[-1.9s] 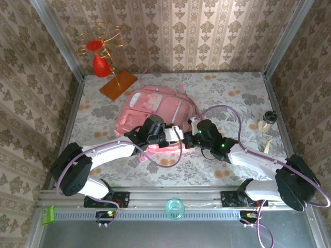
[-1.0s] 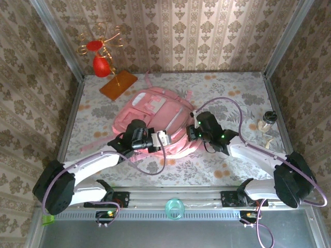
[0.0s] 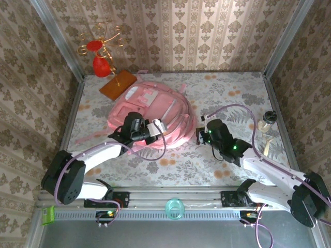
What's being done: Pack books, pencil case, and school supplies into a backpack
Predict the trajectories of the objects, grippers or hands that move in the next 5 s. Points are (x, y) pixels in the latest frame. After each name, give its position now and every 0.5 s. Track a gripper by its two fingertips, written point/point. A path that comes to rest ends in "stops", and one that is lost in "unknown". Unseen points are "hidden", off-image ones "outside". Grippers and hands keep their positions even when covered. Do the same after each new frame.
pink backpack: (153, 115) (149, 117) (149, 118) (149, 118) (153, 122) (153, 124) (157, 125) (161, 125) (163, 125) (164, 124) (165, 123)
left gripper: (165, 131)/(166, 133) (162, 133)/(163, 136) (160, 135)/(161, 137) (160, 135)/(161, 137) (164, 126)/(170, 141) (173, 131)/(174, 136) (171, 134)/(172, 137) (168, 137)/(168, 140) (170, 136)/(171, 139) (174, 134)/(174, 137) (178, 132)/(178, 135)
right gripper: (197, 143)/(197, 129) (185, 130)/(185, 127) (180, 123)/(179, 121) (181, 122)/(180, 119) (182, 130)/(180, 128) (180, 132)/(179, 130) (184, 131)/(183, 129) (188, 130)/(188, 127) (188, 130)/(188, 128) (187, 131)/(187, 129) (186, 133)/(186, 130)

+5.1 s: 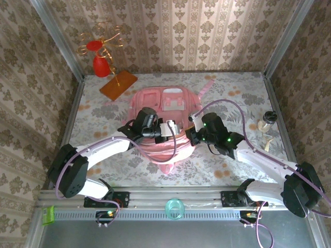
left gripper: (179, 132)/(179, 134) (179, 132)/(179, 135) (179, 132)/(179, 135) (178, 129)/(179, 134) (175, 113)/(180, 129) (144, 104)/(159, 119) (112, 104)/(135, 111) (107, 108)/(130, 113) (102, 112)/(125, 115) (99, 114)/(122, 116) (99, 114)/(122, 116)
right gripper: (186, 133)/(186, 130) (189, 131)/(189, 128) (192, 129)/(192, 126) (198, 126)/(200, 123) (211, 118)/(233, 115) (223, 113)/(251, 113) (228, 112)/(255, 114) (225, 113)/(251, 114) (222, 114)/(247, 114) stops

